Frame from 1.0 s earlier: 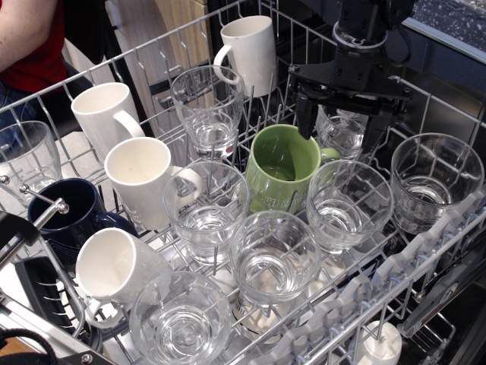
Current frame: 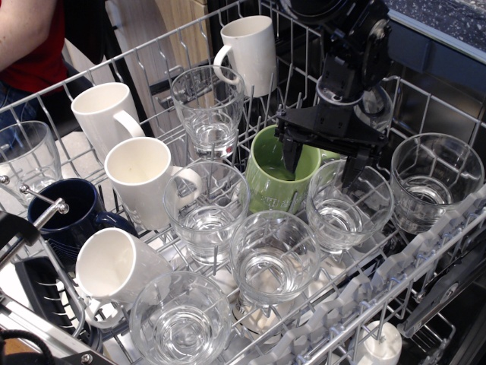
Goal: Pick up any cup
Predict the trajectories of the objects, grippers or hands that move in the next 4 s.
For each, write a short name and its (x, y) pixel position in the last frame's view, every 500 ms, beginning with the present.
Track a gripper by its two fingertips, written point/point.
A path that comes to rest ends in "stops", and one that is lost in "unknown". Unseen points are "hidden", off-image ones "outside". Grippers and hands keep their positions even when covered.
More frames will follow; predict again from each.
black robot gripper: (291, 172)/(346, 186) (289, 185)/(342, 196) (289, 195)/(341, 205) (296, 206)/(347, 214) (298, 217)/(347, 221) (302, 217)/(330, 216) (307, 214)/(325, 210) (303, 212)/(320, 207) (302, 208)/(319, 203)

